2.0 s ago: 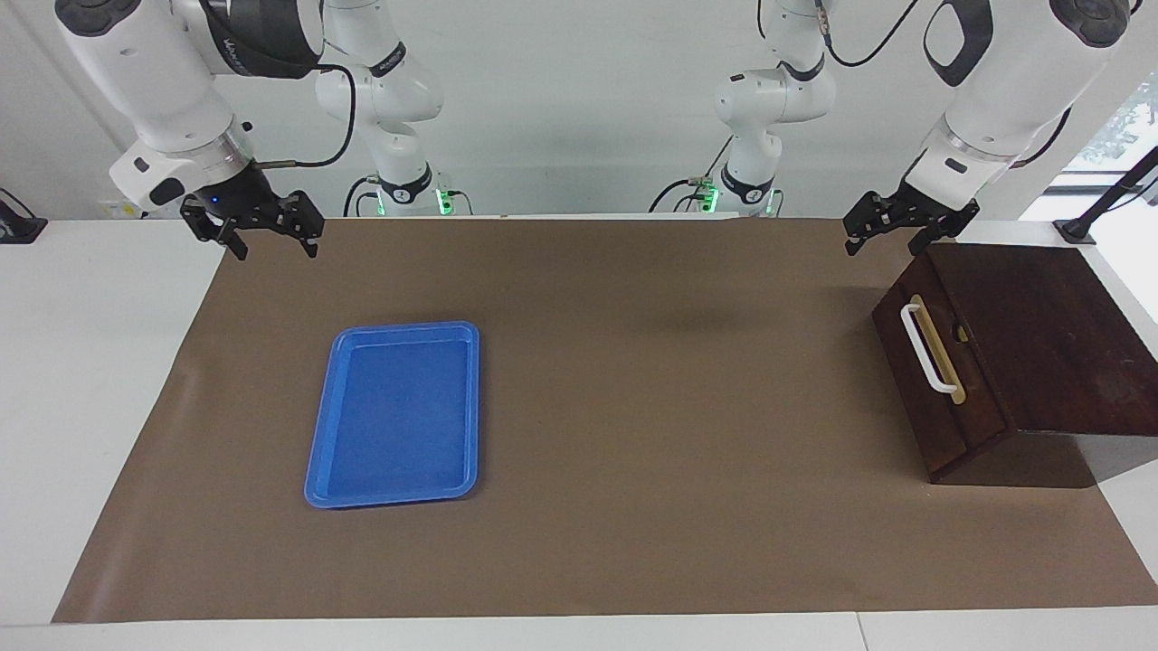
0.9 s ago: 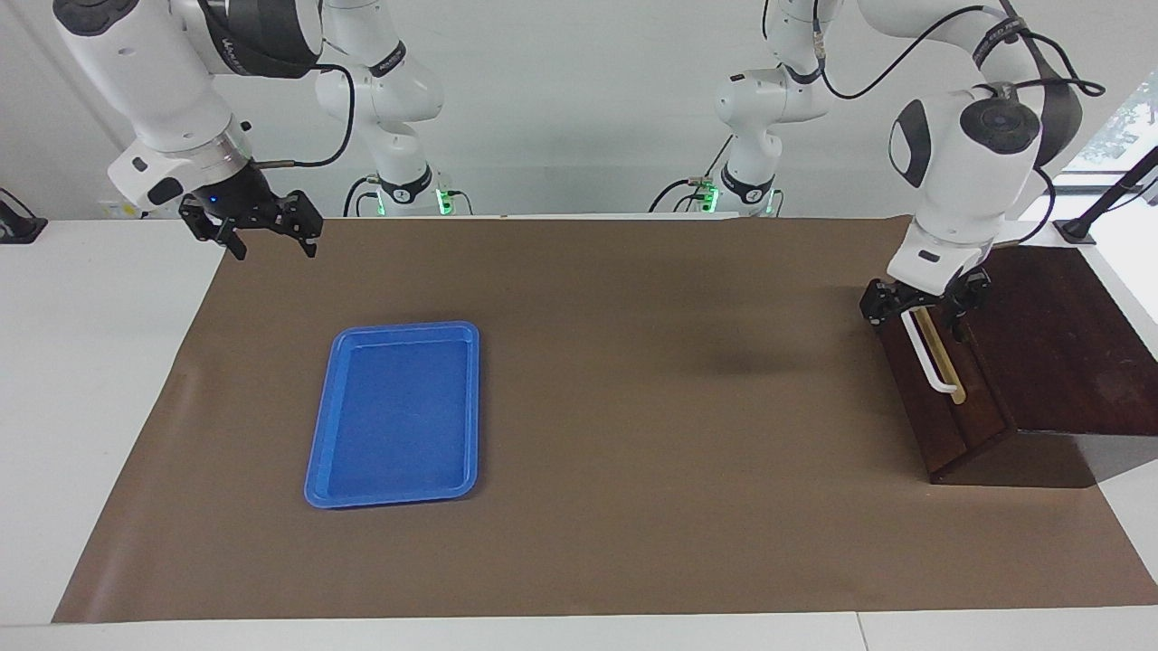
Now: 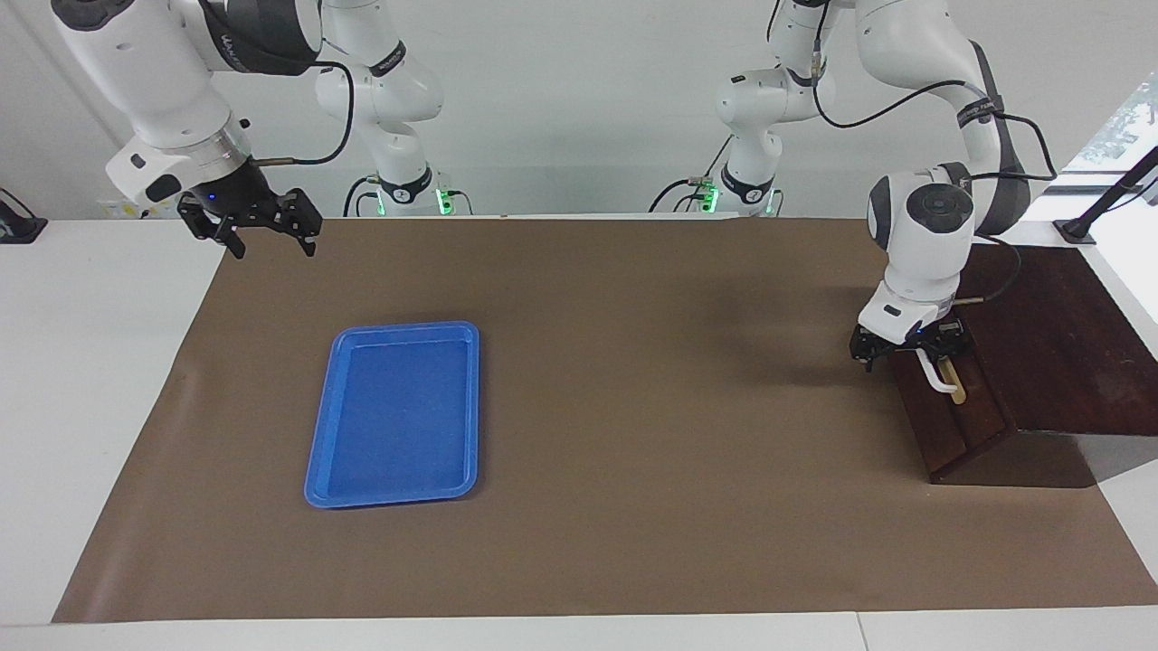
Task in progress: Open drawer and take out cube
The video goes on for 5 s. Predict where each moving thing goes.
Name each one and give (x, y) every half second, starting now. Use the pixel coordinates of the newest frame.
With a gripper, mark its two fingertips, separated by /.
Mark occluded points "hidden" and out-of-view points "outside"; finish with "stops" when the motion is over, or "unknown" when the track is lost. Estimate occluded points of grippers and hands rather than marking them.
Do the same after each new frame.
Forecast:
wooden drawer with white handle: (993, 356) (954, 356) (929, 355) (919, 354) stops
yellow cube: hidden (928, 342) (905, 340) (896, 340) (896, 340) (896, 340) (896, 338) (895, 329) (865, 305) (708, 312) (653, 302)
robot's left gripper: (873, 368)/(931, 364) (830, 374)/(887, 369) (792, 371)/(847, 366) (810, 345)/(866, 331) (914, 349)/(928, 306) (912, 365)/(901, 321) (913, 360)/(900, 318) (917, 345)/(908, 318) (884, 323)/(874, 294) (730, 326)/(722, 300) (671, 313)/(662, 289)
robot's right gripper: (243, 253)/(308, 251) (240, 252)/(306, 251) (240, 252)/(306, 250) (241, 252)/(307, 250) (240, 252)/(306, 250) (237, 252)/(303, 250) (252, 250)/(315, 252) (352, 259)/(397, 275) (476, 284)/(507, 310) (545, 293)/(567, 326) (565, 300)/(581, 336)

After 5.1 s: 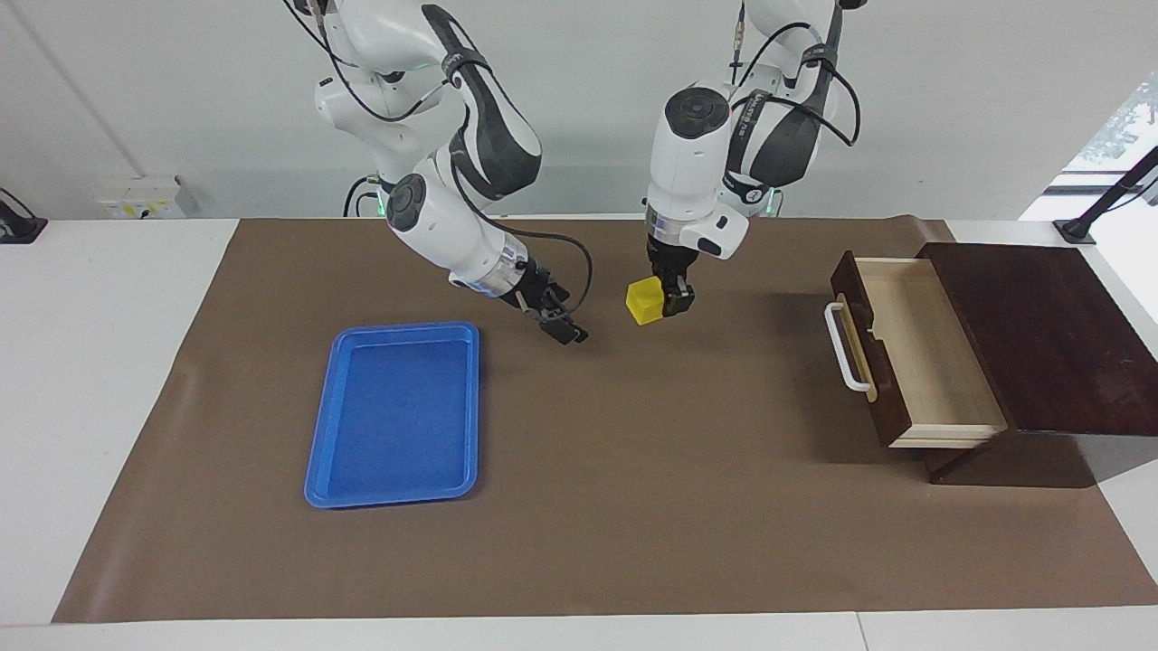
yellow cube: (646, 300) (647, 321) (648, 325) (648, 325) (648, 323) (646, 318) (645, 318) (642, 316) (642, 318) (587, 337) (470, 373)
robot's left gripper: (669, 316)/(659, 292) (672, 335)/(661, 312) (671, 339)/(660, 315) (670, 340)/(659, 317) (671, 339)/(660, 316) (666, 337)/(655, 313) (666, 336)/(655, 313) (663, 335)/(654, 312) (674, 341)/(663, 314) (745, 365)/(726, 322) (842, 379)/(827, 334)
robot's right gripper: (566, 301)/(583, 338) (583, 303)/(602, 342) (600, 311)/(622, 348) (611, 317)/(634, 354) (616, 313)/(640, 349) (627, 305)/(653, 340) (627, 306)/(653, 339) (636, 317)/(650, 339) (636, 318)/(650, 340) (619, 328)/(631, 352) (478, 367)/(481, 396)

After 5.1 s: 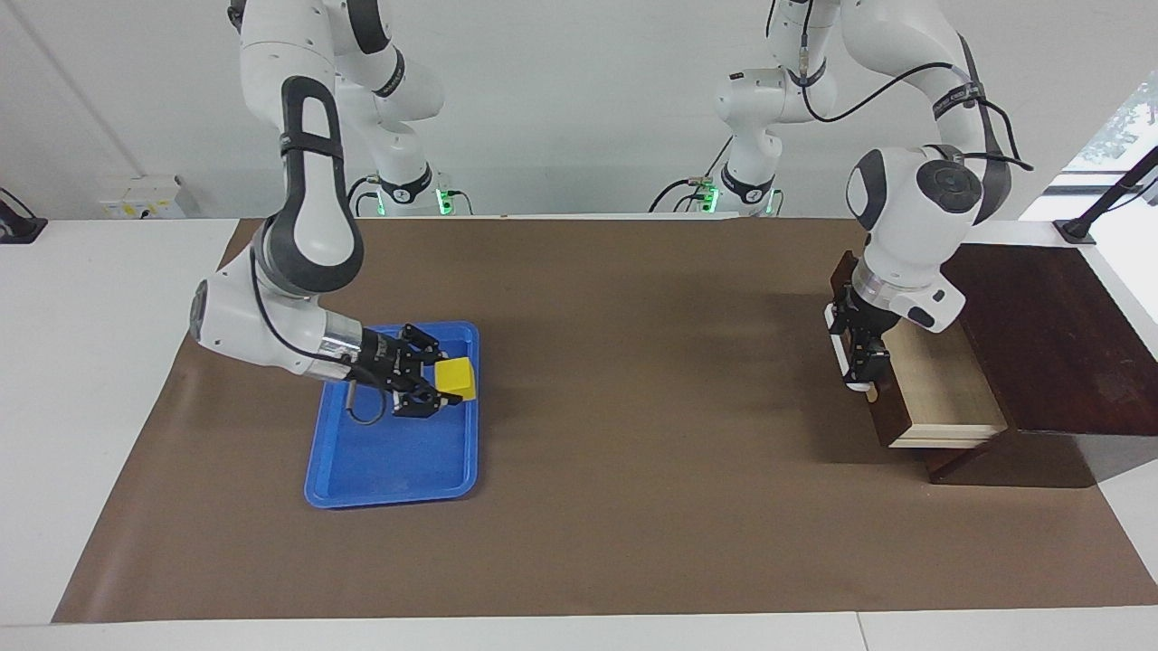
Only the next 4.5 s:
wooden drawer with white handle: (919, 354) (954, 355) (990, 356) stops
yellow cube: (454, 378) (403, 385) (385, 387) (391, 389) stops
robot's left gripper: (851, 379)/(837, 335) (883, 379)/(873, 335) (939, 370)/(932, 328) (871, 358)/(882, 316) (861, 286)/(898, 255) (829, 261)/(882, 250) (823, 262)/(877, 256) (828, 259)/(883, 254) (835, 257)/(891, 253) (852, 253)/(909, 249)
robot's right gripper: (463, 370)/(464, 400) (397, 379)/(395, 406) (389, 381)/(387, 406) (398, 382)/(395, 408) (405, 378)/(401, 412) (403, 367)/(397, 411) (351, 307)/(363, 345) (274, 271)/(325, 284) (219, 231)/(289, 228) (228, 255)/(296, 251)

